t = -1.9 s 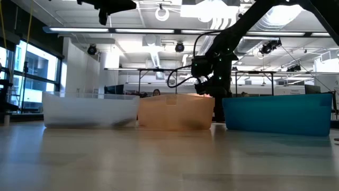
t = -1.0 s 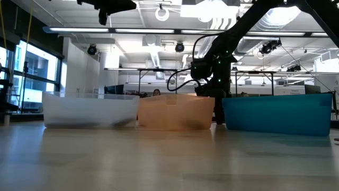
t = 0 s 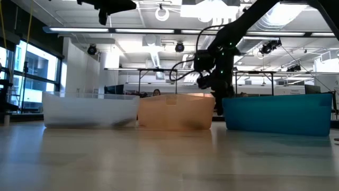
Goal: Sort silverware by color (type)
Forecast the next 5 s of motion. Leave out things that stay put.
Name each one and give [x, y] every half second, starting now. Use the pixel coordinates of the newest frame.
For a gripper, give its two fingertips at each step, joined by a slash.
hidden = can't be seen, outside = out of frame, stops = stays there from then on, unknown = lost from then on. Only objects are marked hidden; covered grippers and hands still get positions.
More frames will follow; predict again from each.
gold spoon: [222, 115] [223, 86] [218, 53] [214, 25] [213, 20] [212, 19] [214, 21] [248, 54] [281, 77] [273, 89] [277, 82]
robot's right gripper: [219, 115]/[219, 115] [216, 87]/[216, 87] [214, 52]/[214, 52] [206, 16]/[206, 16] [207, 5]/[207, 5] [207, 6]/[207, 6] [207, 6]/[207, 6] [235, 48]/[235, 48] [266, 76]/[266, 76] [263, 91]/[263, 91] [270, 80]/[270, 80]

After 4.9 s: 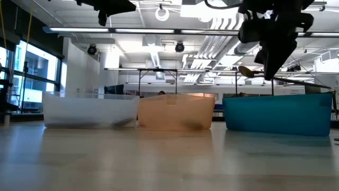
gold spoon: [278, 79] [271, 92] [271, 105] [273, 120] [274, 126] stops
teal plastic bin: [278, 114] [278, 114] [278, 114] [284, 114] stops
robot's left gripper: [136, 9]/[136, 9] [136, 9]/[136, 9] [136, 9]/[136, 9] [136, 9]/[136, 9] [136, 9]/[136, 9] [136, 9]/[136, 9] [136, 9]/[136, 9] [136, 9]/[136, 9] [137, 7]/[137, 7] [138, 0]/[138, 0] [138, 0]/[138, 0]
robot's right gripper: [267, 80]/[267, 80] [268, 93]/[268, 93] [266, 103]/[266, 103] [274, 121]/[274, 121] [274, 125]/[273, 125] [280, 124]/[275, 125] [286, 120]/[278, 121] [274, 71]/[268, 76] outside outside outside

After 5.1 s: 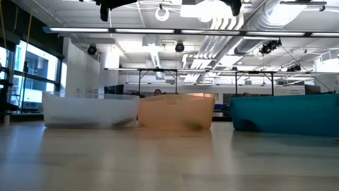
robot's right gripper: outside [201, 3]/[202, 10] [187, 47]/[190, 51] [196, 98]/[203, 102] [193, 112]/[200, 115] [190, 114]/[197, 118] [188, 116]/[195, 120] [187, 117]/[193, 120] [190, 118]/[191, 118] [190, 118]/[190, 118] [186, 97]/[187, 97]

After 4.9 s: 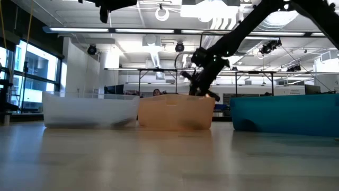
black spoon: hidden [185, 62] [198, 45] [203, 14] [199, 2] [193, 11] [185, 25] [184, 35] [181, 38] [181, 37] [179, 35]
robot's left gripper: [137, 3]/[137, 3] [137, 3]/[137, 3] [137, 2]/[137, 2] [137, 2]/[137, 2] [137, 2]/[137, 2] [137, 2]/outside [137, 1]/outside outside [162, 22]/[163, 16] [181, 38]/[183, 32] [181, 40]/[183, 35]
robot's right gripper: [186, 104]/[186, 104] [196, 65]/[196, 65] [217, 49]/[217, 49] [223, 10]/[223, 10] [223, 1]/[223, 1] [218, 8]/[218, 8] [211, 22]/[211, 22] [205, 29]/[205, 29] [201, 27]/[201, 27] [201, 25]/[201, 25] [200, 24]/[200, 24]

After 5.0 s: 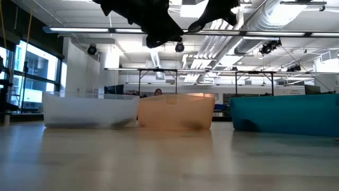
black spoon: [179, 35] [180, 36] [180, 37] [166, 44] [173, 34] [178, 51] [179, 82] [176, 92] [174, 101] [173, 109] [174, 113]
robot's left gripper: [181, 40]/[183, 35] [182, 39]/[182, 38] [180, 42]/[180, 42] [165, 50]/[165, 50] [171, 37]/[171, 37] [172, 54]/[172, 54] [173, 87]/[173, 87] [169, 102]/[169, 102] [169, 103]/[169, 103] [167, 106]/[167, 106] [166, 111]/[166, 111]
robot's right gripper: [200, 24]/[200, 24] [201, 24]/[201, 24] [200, 21]/[201, 25] [218, 25]/[223, 33] [229, 20]/[235, 26] [229, 20]/[235, 27] [229, 21]/[235, 27] [228, 25]/[234, 30] [226, 28]/[232, 33] stops

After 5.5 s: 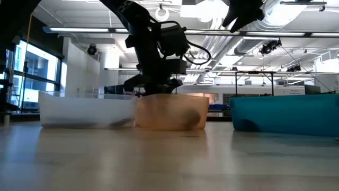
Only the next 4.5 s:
robot's left gripper: [167, 116]/[167, 116] [169, 116]/[166, 117] [170, 113]/[165, 114] [164, 93]/[160, 92] [160, 39]/[160, 35] outside outside outside outside outside
robot's right gripper: [224, 27]/[231, 32] [224, 27]/[231, 32] [225, 27]/[231, 32] [224, 27]/[231, 32] [224, 27]/[230, 32] [218, 20]/[223, 27] [211, 11]/[215, 19] [218, 16]/[220, 26] [217, 1]/[218, 14] outside/[217, 9]

